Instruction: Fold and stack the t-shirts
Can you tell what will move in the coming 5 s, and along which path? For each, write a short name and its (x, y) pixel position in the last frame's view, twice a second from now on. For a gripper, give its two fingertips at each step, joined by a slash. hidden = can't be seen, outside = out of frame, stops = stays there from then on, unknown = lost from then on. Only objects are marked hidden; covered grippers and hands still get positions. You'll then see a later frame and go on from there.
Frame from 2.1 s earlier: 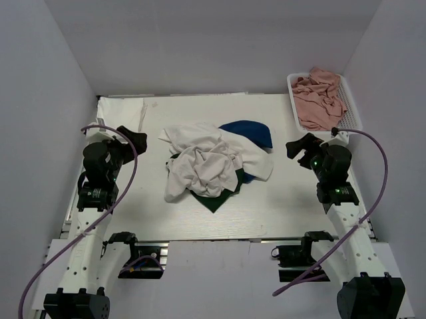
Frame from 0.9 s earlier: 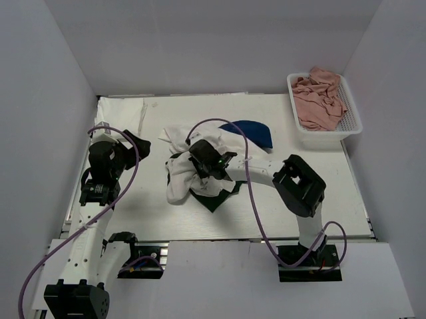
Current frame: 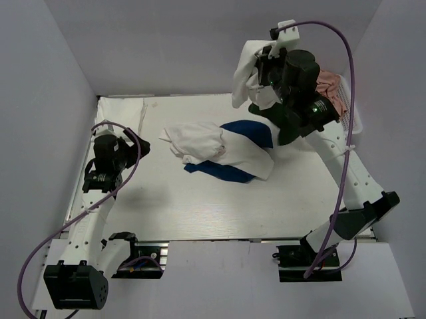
white and dark green t-shirt: (266, 92) (276, 67) (331, 65) (325, 101) stops
crumpled white t-shirt: (217, 148) (217, 148) (217, 148) (217, 148) (217, 148) (213, 138) (264, 93) (339, 77) (333, 101) stops
robot's left gripper: (130, 155)/(147, 143) (126, 155)/(143, 142) (124, 157)/(141, 143) (124, 154)/(142, 141) (130, 159)/(147, 146) (129, 160)/(146, 146) (130, 161)/(147, 147) (134, 160)/(151, 148) (155, 160)/(172, 151) (181, 164)/(198, 160) (198, 159)/(198, 159)
robot's right gripper: (260, 60)/(261, 60) (302, 26)/(304, 26) (341, 49)/(342, 49) (288, 86)/(310, 85) (207, 130)/(224, 122) (210, 135)/(211, 134) (289, 28)/(291, 29) (340, 75)/(342, 75) (317, 85)/(340, 87) (238, 118)/(256, 112) (212, 146)/(226, 140)

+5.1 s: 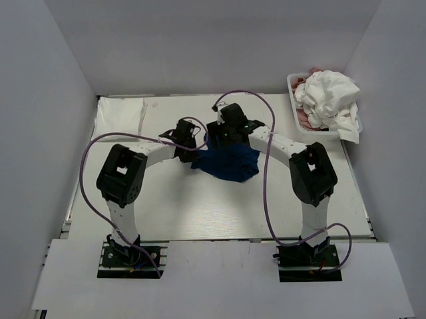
blue t-shirt with cartoon print: (233, 150) (227, 152) (224, 146) (219, 131) (210, 126) (208, 150) (213, 162) (214, 162) (210, 159) (206, 156) (203, 155)
robot's left gripper: (196, 160)/(196, 160) (191, 167)/(191, 167) (185, 165)/(185, 165) (163, 120)/(163, 120) (75, 104)/(75, 104) (97, 98)/(97, 98) (139, 118)/(153, 111) (155, 138)/(174, 131) (167, 146)/(185, 141) (182, 116)/(199, 112) (152, 149)/(172, 141)
robot's right gripper: (211, 145)/(224, 140) (200, 144)/(210, 141) (214, 138)/(214, 138) (274, 89)/(274, 89) (358, 85)/(358, 85) (327, 81)/(327, 81) (266, 118)/(280, 117) (259, 128)/(277, 128) (243, 146)/(260, 147) (229, 189)/(248, 188) (244, 180)/(265, 181)

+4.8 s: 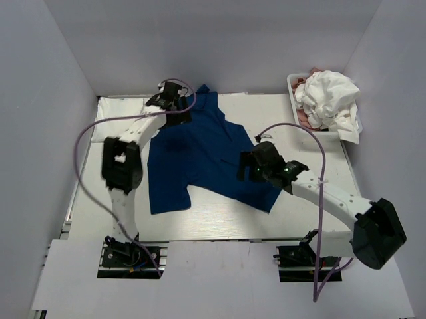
blue t-shirt with cartoon print: (203, 155) (203, 155) (203, 155) (204, 154) (211, 140) (206, 138) (187, 163) (198, 182) (204, 186) (203, 184) (203, 179)
robot's left gripper: (167, 126)/(186, 121) (146, 211)/(165, 200) (152, 212)/(163, 205) (168, 203)/(168, 203) (160, 139)/(160, 139) (116, 84)/(116, 84) (4, 91)/(4, 91) (144, 81)/(144, 81) (154, 122)/(172, 118) (147, 133)/(166, 127) (156, 144)/(174, 140)
robot's right gripper: (238, 174)/(258, 175) (251, 196)/(272, 196) (256, 199)/(272, 200) (267, 195)/(267, 195) (284, 155)/(284, 155) (318, 111)/(318, 111) (389, 110)/(389, 110) (293, 110)/(293, 110) (257, 125)/(275, 128) (251, 149)/(269, 152) (247, 153)/(265, 156)

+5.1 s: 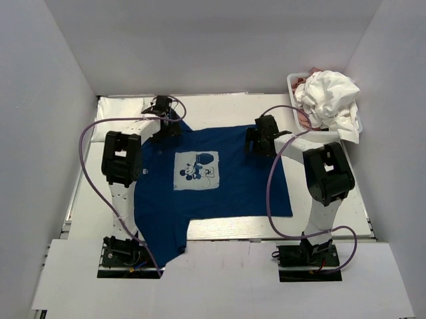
blue t-shirt with cartoon print: (203, 179) (208, 153) (210, 148) (210, 148) (210, 148) (210, 148) (212, 147) (213, 144) (212, 140) (212, 132) (210, 128)
robot's left gripper: (158, 141)/(176, 136) (169, 116)/(186, 111) (161, 124)/(180, 117) (156, 219)/(174, 207) (173, 224)/(176, 222) (172, 217)/(172, 217) (171, 194)/(171, 194) (176, 175)/(176, 175) (178, 145)/(178, 145) (170, 114)/(170, 114) (163, 110)/(180, 104)
robot's right gripper: (247, 151)/(265, 154) (254, 126)/(271, 130) (256, 128)/(276, 131) (264, 146)/(283, 152) (269, 149)/(287, 157) (277, 172)/(295, 181) (280, 180)/(286, 183) (282, 178)/(282, 178) (279, 157)/(279, 157) (276, 131)/(276, 131) (265, 118)/(281, 125)

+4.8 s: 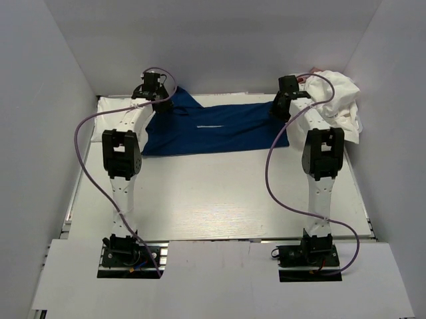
blue t-shirt with cartoon print: (210, 128) (210, 128) (210, 128) (210, 152) (213, 176) (214, 181) stops
robot's left gripper: (166, 109)/(172, 105) (162, 113)/(180, 107) (163, 138)/(179, 131) (161, 165)/(178, 156) (151, 178)/(169, 167) (142, 136)/(160, 125) (156, 140)/(171, 133) (176, 131)/(176, 130) (173, 132)/(173, 132) (171, 128)/(171, 128) (169, 131)/(169, 131)
robot's right gripper: (271, 116)/(279, 120) (256, 125)/(274, 129) (250, 135)/(267, 139) (255, 164)/(273, 169) (261, 180)/(281, 186) (256, 138)/(275, 145) (259, 135)/(277, 141) (264, 137)/(282, 144) (271, 141)/(285, 147) (276, 144)/(291, 150) (282, 146)/(282, 146)

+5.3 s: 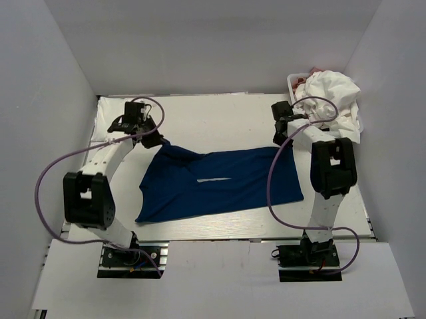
blue t-shirt with cartoon print: (215, 183) (218, 189) (218, 193) (218, 193) (217, 188) (218, 164) (215, 168) stops
robot's left gripper: (164, 141)/(164, 141) (156, 181)/(156, 181) (155, 215)/(163, 207) (150, 187)/(166, 172) (171, 180)/(186, 168) (197, 116)/(208, 106) (221, 112)/(230, 103) (205, 104)/(217, 94) (186, 172)/(203, 165) (182, 223)/(198, 220) (197, 233)/(198, 233)
robot's right gripper: (284, 146)/(284, 146) (287, 153)/(287, 153) (289, 171)/(290, 171) (280, 149)/(298, 159) (262, 162)/(279, 169) (235, 205)/(251, 206) (211, 236)/(223, 224) (216, 223)/(227, 207) (233, 229)/(249, 220) (236, 236)/(251, 229) (238, 230)/(245, 228)

